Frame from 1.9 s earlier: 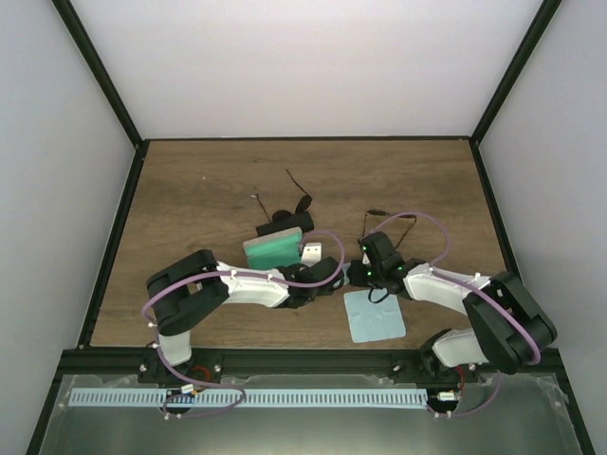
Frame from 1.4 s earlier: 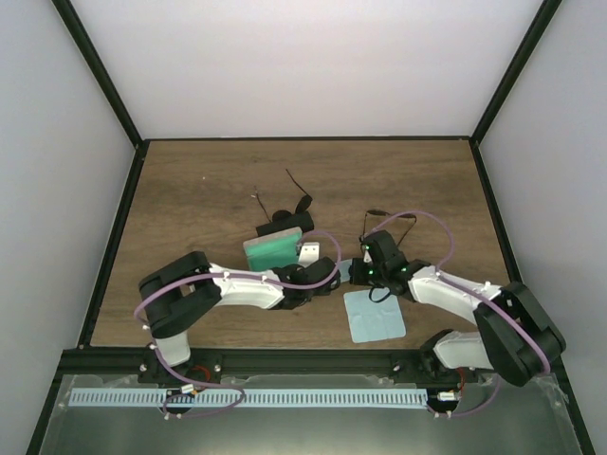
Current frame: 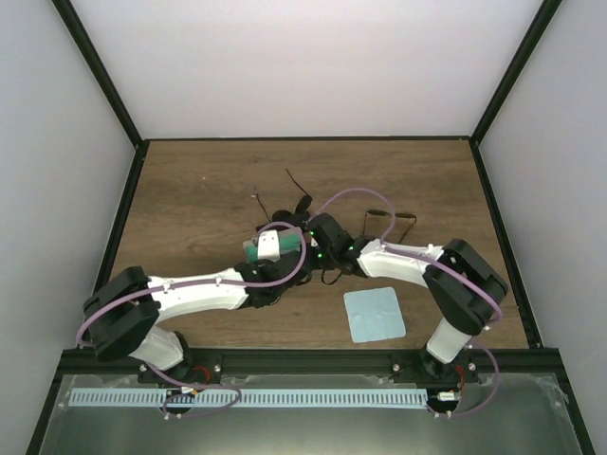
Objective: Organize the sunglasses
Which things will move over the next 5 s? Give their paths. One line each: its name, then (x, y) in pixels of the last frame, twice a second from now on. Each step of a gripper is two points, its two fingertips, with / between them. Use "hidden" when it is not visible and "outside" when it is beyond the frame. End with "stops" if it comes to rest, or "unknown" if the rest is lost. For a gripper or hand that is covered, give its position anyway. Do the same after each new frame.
left gripper: (305, 264)/(308, 267) (298, 259)/(300, 263) (295, 257)/(298, 261) (290, 257)/(292, 261) (287, 257)/(290, 261) stops
right gripper: (307, 255)/(308, 259) (298, 251)/(299, 255) (295, 250)/(296, 254) (291, 250)/(292, 253) (289, 249)/(290, 253) (288, 249)/(289, 253) (288, 249)/(289, 253) (287, 248)/(288, 252) (288, 246)/(289, 252) (292, 247)/(292, 254) (290, 250)/(291, 256)

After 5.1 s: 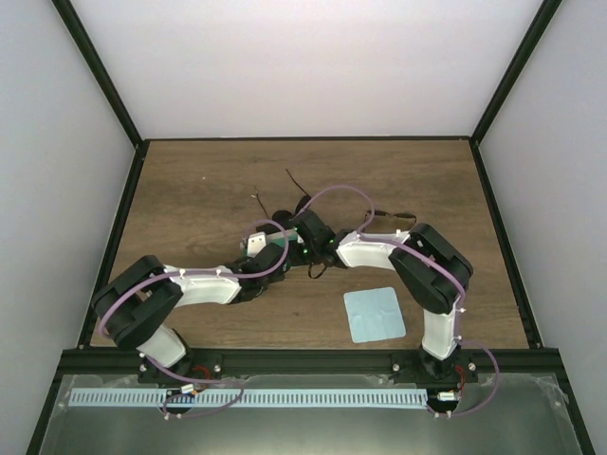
left gripper: (283, 258)/(286, 263) (282, 258)/(286, 263) (281, 258)/(285, 263) (279, 258)/(283, 263) (273, 258)/(277, 263) (262, 258)/(265, 263) (251, 258)/(254, 264) (248, 258)/(250, 265) stops
right gripper: (289, 251)/(290, 257) (287, 251)/(288, 256) (285, 248)/(286, 254) (285, 246)/(286, 251) (281, 247)/(283, 253) (272, 251)/(274, 256) (267, 252)/(269, 258) (270, 253)/(272, 259) (273, 253)/(275, 260) stops

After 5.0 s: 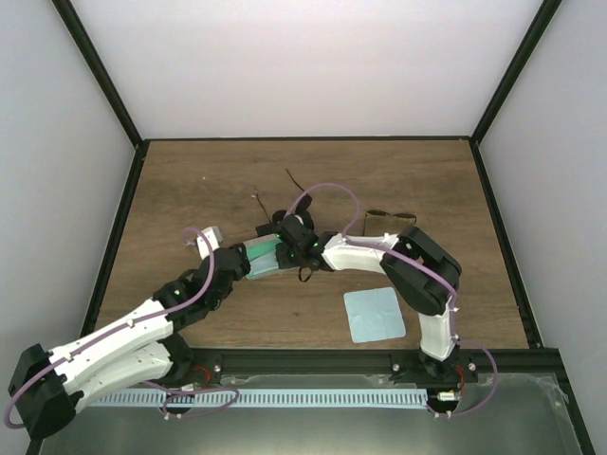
left gripper: (247, 259)/(249, 265) (247, 259)/(249, 265) (247, 259)/(249, 265) (247, 259)/(249, 265) (247, 259)/(249, 265) (247, 259)/(249, 265) (248, 259)/(251, 266) (267, 255)/(270, 264) (326, 225)/(329, 243) (350, 231)/(351, 245) (350, 237)/(349, 254)
right gripper: (276, 255)/(278, 262) (274, 254)/(276, 261) (274, 254)/(276, 261) (275, 256)/(277, 262) (274, 257)/(276, 264) (269, 258)/(271, 265) (276, 254)/(278, 263) (319, 235)/(319, 253) (374, 208)/(369, 223) (395, 214)/(391, 225) (394, 215)/(390, 225)

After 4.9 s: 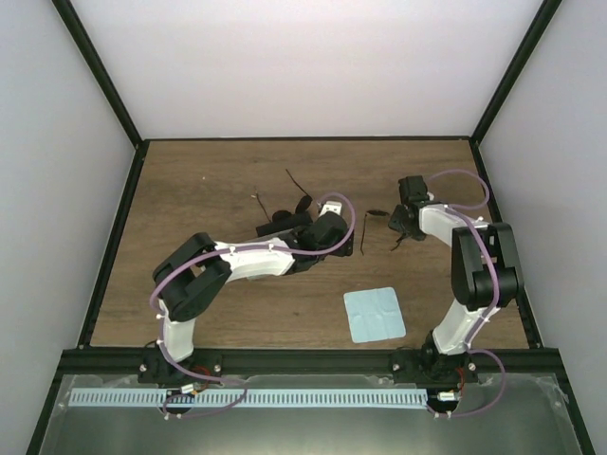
thin-framed aviator sunglasses: (389, 225) (389, 225) (383, 227) (367, 230) (360, 232) (353, 233) (350, 236) (354, 240) stops
left gripper: (350, 238)/(350, 254) (348, 233)/(344, 254) (345, 231)/(342, 253) (335, 229)/(330, 252) (339, 228)/(336, 244) (343, 227)/(342, 236) (346, 226)/(346, 231) (345, 226)/(345, 231) (346, 227)/(345, 233) (346, 229)/(345, 235) (339, 225)/(338, 229)
right gripper: (394, 215)/(390, 226) (396, 213)/(394, 220) (396, 214)/(395, 218) (383, 211)/(382, 215) (377, 213)/(376, 217) (371, 215)/(370, 219) (366, 217)/(365, 222) (363, 219)/(362, 224) (361, 220)/(360, 225) stops

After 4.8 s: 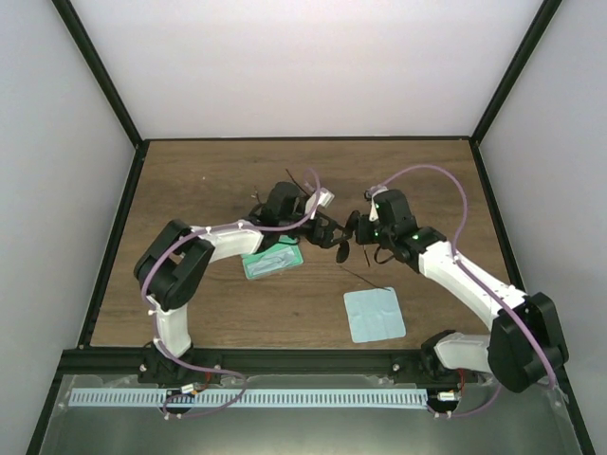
thin-framed aviator sunglasses: (354, 243) (352, 237) (334, 234) (332, 241) (332, 246) (333, 247) (335, 247) (337, 248) (343, 248) (346, 248) (349, 249)
left gripper: (346, 230)/(345, 236) (323, 220)/(323, 225) (299, 221)/(299, 227) (312, 217)/(312, 223) (321, 216)/(321, 222) (322, 222)/(322, 226) (324, 228)/(323, 232) (326, 233)/(325, 237) (331, 234)/(330, 239) stops
right gripper: (358, 220)/(357, 225) (343, 218)/(342, 222) (312, 220)/(310, 224) (323, 226)/(320, 230) (329, 230)/(327, 233) stops

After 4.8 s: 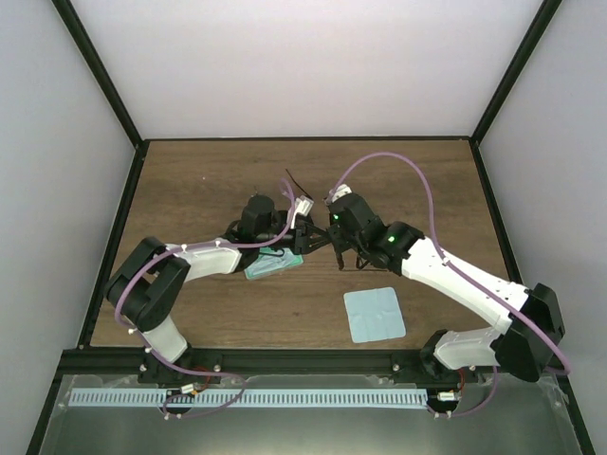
folded light blue cloth: (273, 263) (273, 263) (273, 263) (273, 263) (273, 263) (264, 264) (260, 264) stops
green glasses case: (271, 254) (271, 254) (271, 254) (271, 254) (271, 254) (262, 255) (258, 256) stops
right gripper: (333, 230)/(331, 234) (333, 232)/(331, 236) (334, 233)/(332, 237) (334, 235)/(332, 239) (335, 242)/(333, 246) (336, 242)/(332, 246) (339, 238)/(336, 246) (342, 236)/(339, 249) (348, 244)/(344, 257) (353, 256)/(351, 267) (358, 266)/(357, 275)

